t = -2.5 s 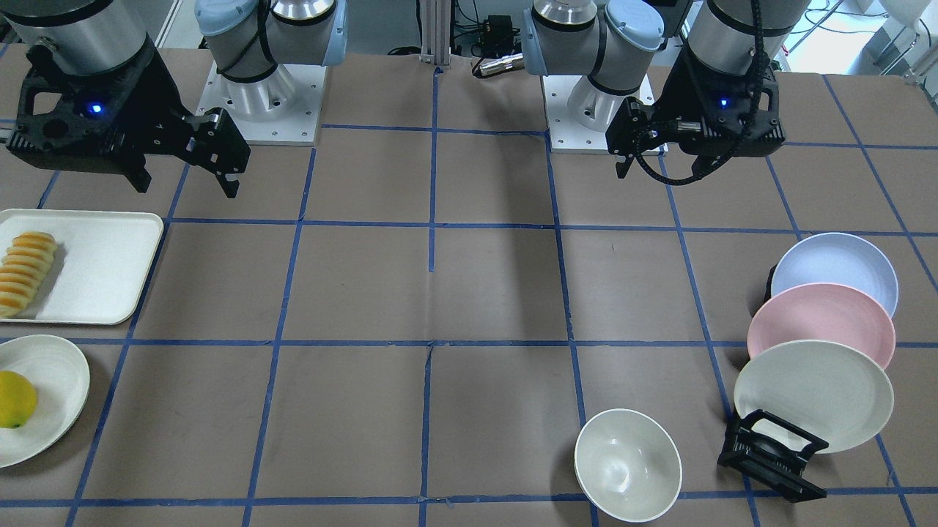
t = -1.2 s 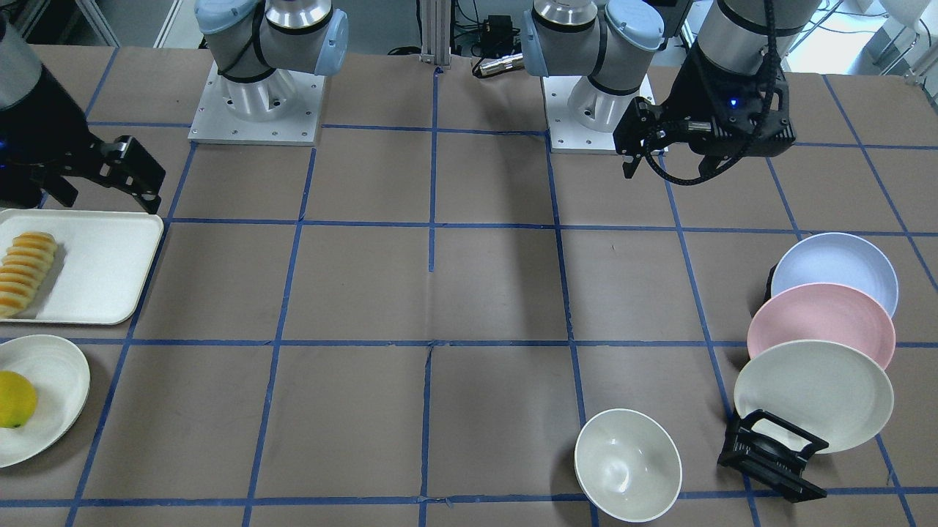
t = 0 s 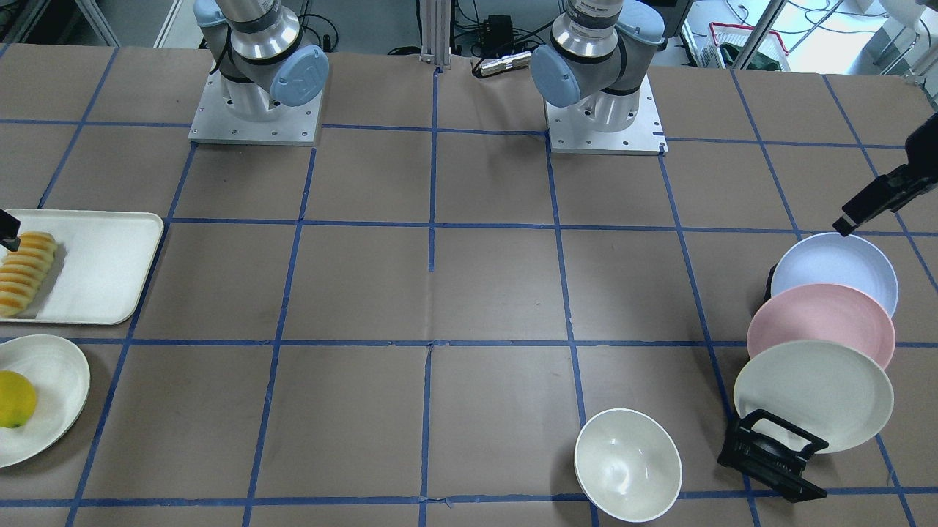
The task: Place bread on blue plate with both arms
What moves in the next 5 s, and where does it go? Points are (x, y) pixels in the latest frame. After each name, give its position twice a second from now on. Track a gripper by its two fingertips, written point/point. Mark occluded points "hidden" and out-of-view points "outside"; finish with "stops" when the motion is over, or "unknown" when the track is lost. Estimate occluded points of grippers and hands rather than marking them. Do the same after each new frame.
blue plate: (834, 281) (834, 281) (834, 281) (834, 281) (834, 281) (832, 280) (831, 278) (832, 270) (832, 263) (831, 248) (827, 227)
robot's left gripper: (885, 207)/(840, 229) outside/(903, 243) outside/(923, 263) (937, 263)/(904, 282) (916, 274)/(885, 291) (892, 277)/(864, 293) (877, 282)/(859, 292) (875, 285)/(875, 285) (886, 272)/(886, 272) (887, 229)/(887, 229) (904, 191)/(904, 191)
robot's right gripper: (16, 246)/outside (33, 266)/outside (38, 272)/outside (41, 274)/outside (33, 280)/(6, 283) (20, 282)/(14, 283) (18, 283)/(12, 283) (6, 284)/outside (0, 280)/outside (1, 269)/outside (22, 261)/(16, 262)

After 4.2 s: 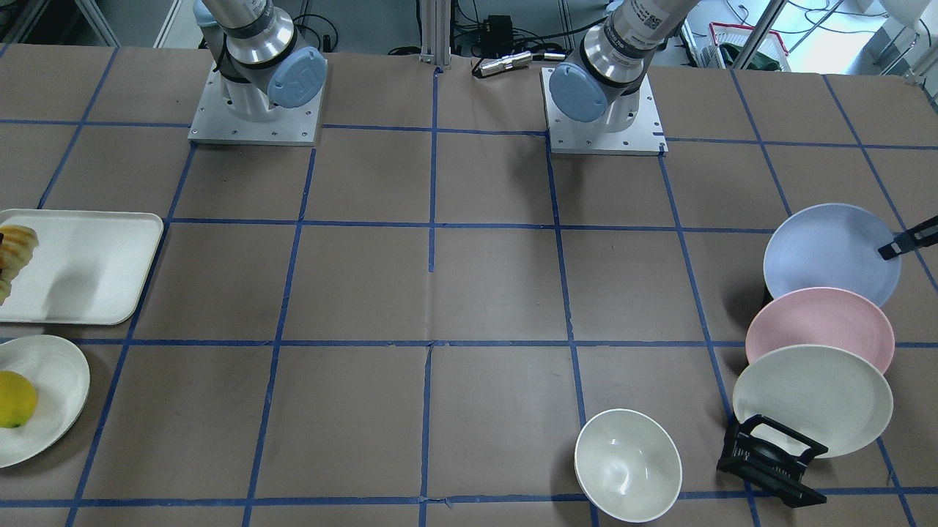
striped bread loaf: (4, 266) (25, 264) (45, 262) (51, 262) (55, 263) (61, 263) (68, 261) (99, 261) (159, 264) (240, 282) (331, 311)
blue plate: (832, 259) (829, 238) (826, 218) (764, 251) (632, 325) (508, 377) (442, 368) (418, 356) (416, 351) stops
robot's left gripper: (885, 255)/(885, 255) (896, 208)/(896, 208) (894, 194)/(894, 194) (806, 239)/(806, 239) (664, 313)/(664, 313) (561, 354)/(561, 354) (492, 342)/(492, 342) (469, 335)/(469, 335) (470, 327)/(470, 327) (504, 320)/(474, 335) (610, 312)/(558, 328)
robot's right gripper: outside (5, 263)/outside (42, 267)/(35, 268) (51, 271)/(45, 271) (53, 272)/(46, 272) (64, 271)/(57, 271) (71, 268)/(64, 268) (82, 265)/(75, 265) (147, 266)/(140, 266) (246, 284)/(239, 284) (337, 319)/(331, 320)

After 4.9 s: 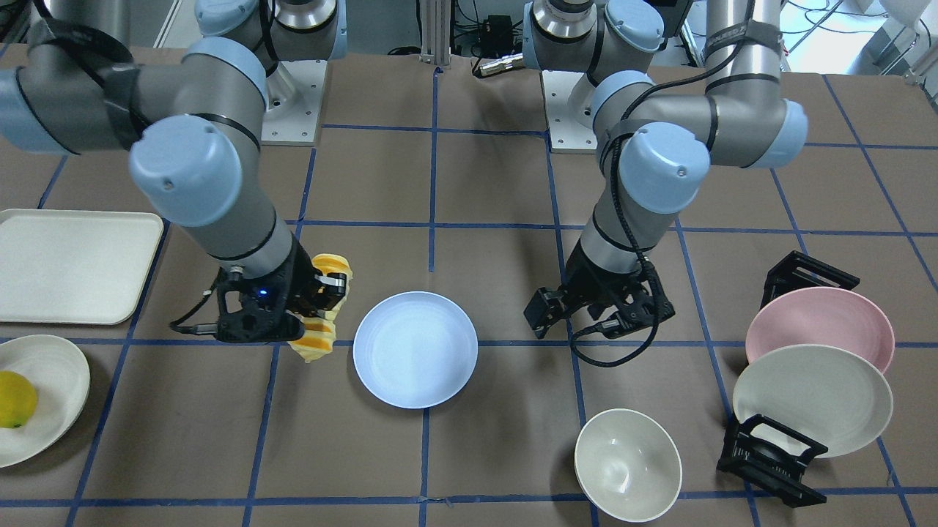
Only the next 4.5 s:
striped bread loaf: (321, 307) (377, 325) (408, 339) (397, 343) stops
robot's left gripper: (587, 317)/(538, 334) (692, 273)/(626, 281) (701, 211)/(633, 214) (693, 195)/(628, 197) (691, 187)/(626, 189) stops
robot's right gripper: (319, 312)/(313, 312) (401, 333)/(395, 333) (416, 342)/(410, 342) (428, 345)/(381, 345) (402, 320)/(338, 320) (323, 212)/(249, 217) (302, 195)/(229, 201) (291, 197)/(217, 202) stops

